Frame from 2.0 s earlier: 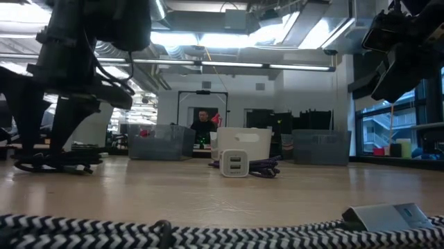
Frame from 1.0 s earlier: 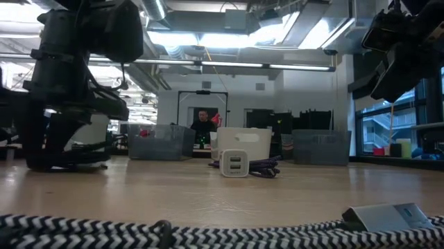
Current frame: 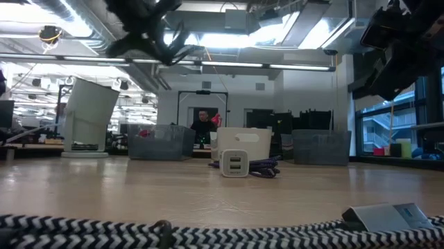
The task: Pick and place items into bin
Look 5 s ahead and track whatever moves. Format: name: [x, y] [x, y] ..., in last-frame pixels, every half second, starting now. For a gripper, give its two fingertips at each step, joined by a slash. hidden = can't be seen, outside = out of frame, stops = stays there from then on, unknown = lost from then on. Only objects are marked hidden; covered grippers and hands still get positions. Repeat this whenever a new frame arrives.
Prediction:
coiled black cable: [173, 50] [173, 79] [173, 108] [172, 132] [171, 135] [169, 138] stops
robot's left gripper: [169, 64]/[171, 63] [177, 81]/[178, 81] [172, 120]/[173, 120] [168, 135]/[169, 135] [166, 134]/[170, 135] [171, 121]/[175, 122] [191, 70]/[191, 70] [228, 45]/[228, 45] [238, 35]/[238, 35] [194, 16]/[194, 16] [137, 43]/[137, 43]
robot's right gripper: [371, 91]/[371, 91] [346, 81]/[346, 81] [344, 82]/[344, 82] [344, 82]/[344, 82] [344, 82]/[344, 82] [344, 82]/[344, 82] [344, 82]/[344, 83] [344, 82]/[344, 83] [342, 79]/[342, 80] [341, 76]/[341, 77] [340, 75]/[340, 76]

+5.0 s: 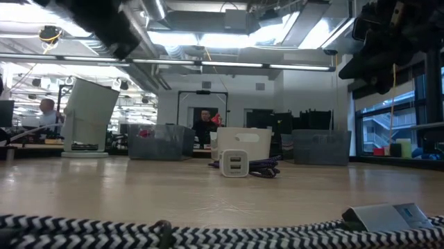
robot's left gripper: [137, 43]/[137, 43] [75, 59]/[75, 59] [57, 98]/[57, 93] [46, 120]/[52, 105] [44, 114]/[28, 83] [58, 112]/[60, 88] [49, 119]/[65, 96] [54, 120]/[75, 98] [29, 116]/[47, 83] outside outside

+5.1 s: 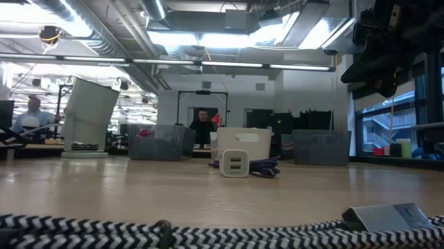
white and green Acer box: hidden hidden hidden hidden hidden hidden [45, 170] [68, 171] [73, 171] stops
robot's left gripper: outside outside outside outside outside outside [60, 148]/[30, 170] [112, 128]/[111, 135] [82, 110]/[71, 111] [35, 116]/[29, 106] [45, 125]/[28, 117]
robot's right gripper: [342, 79]/[342, 80] [342, 79]/[342, 80] [342, 79]/[342, 80] [342, 79]/[342, 80] [342, 79]/[342, 80] [342, 79]/[342, 80] [342, 78]/[342, 79] [340, 75]/[340, 76] [342, 73]/[342, 74] [331, 54]/[331, 55] [272, 35]/[272, 35]

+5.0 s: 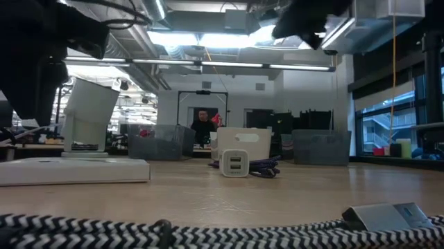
white and green Acer box: [73, 171] [73, 171] [73, 171] [73, 171] [73, 171] [69, 169] [65, 167] [60, 165] [59, 165] [61, 145] [61, 139]
robot's left gripper: [45, 125]/[28, 117] [43, 127]/[9, 116] [10, 157]/outside [52, 149]/[49, 127] [78, 151]/[81, 136] [71, 174]/[71, 164] [72, 173]/[76, 150] [73, 163]/[78, 132] [67, 160]/[73, 125] [96, 130]/[106, 90] [94, 129]/[103, 87]
robot's right gripper: [272, 35]/[272, 35] [184, 61]/[185, 63] [177, 122]/[184, 126] [144, 126]/[162, 135] [146, 163]/[162, 164] [136, 184]/[152, 180] [133, 174]/[134, 174] [133, 174]/[134, 174] [136, 173]/[136, 173] [142, 173]/[142, 173] [140, 170]/[141, 170]

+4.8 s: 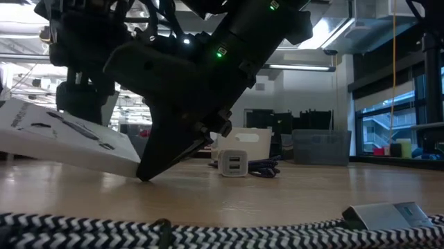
white and green Acer box: [61, 138] [61, 140] [62, 160] [62, 172] stops
robot's left gripper: [100, 129]/[110, 89] [95, 128]/[104, 85] [138, 83]/[148, 25] [105, 109]/[118, 62] [63, 135]/[71, 112] [58, 137]/[67, 117] [26, 137]/[32, 117] [17, 132]/[22, 120] [7, 122]/[10, 114] [31, 107]/[31, 106] [31, 146]/[31, 145]
robot's right gripper: [141, 170]/[141, 170] [141, 169]/[141, 169] [142, 177]/[142, 177] [138, 170]/[139, 170] [144, 163]/[145, 163] [151, 166]/[152, 166] [151, 166]/[151, 166] [150, 167]/[150, 167] stops

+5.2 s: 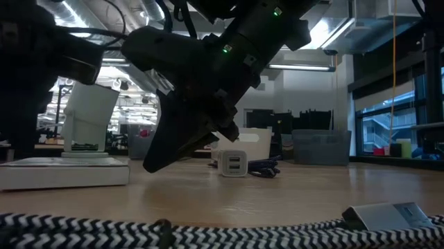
white and green Acer box: [62, 172] [60, 171] [58, 174] [57, 176] [57, 176] [57, 176] [57, 176] [60, 177] [59, 162] [59, 153] [53, 158]
robot's left gripper: [25, 153]/[25, 153] [14, 166]/[14, 166] outside [2, 167]/[2, 167] [17, 151]/[17, 151] [38, 119]/[37, 118] [41, 137]/[41, 137] [25, 167]/[25, 167] [25, 169]/[25, 169] [23, 170]/[22, 170] [24, 165]/[24, 165]
robot's right gripper: [147, 168]/[147, 168] [138, 117]/[138, 117] [110, 85]/[123, 104] [116, 88]/[138, 118] [182, 68]/[194, 86] [189, 99]/[215, 124] [142, 99]/[174, 141] [118, 113]/[155, 155] [87, 139]/[129, 183] [71, 138]/[105, 175] [83, 152]/[90, 158]

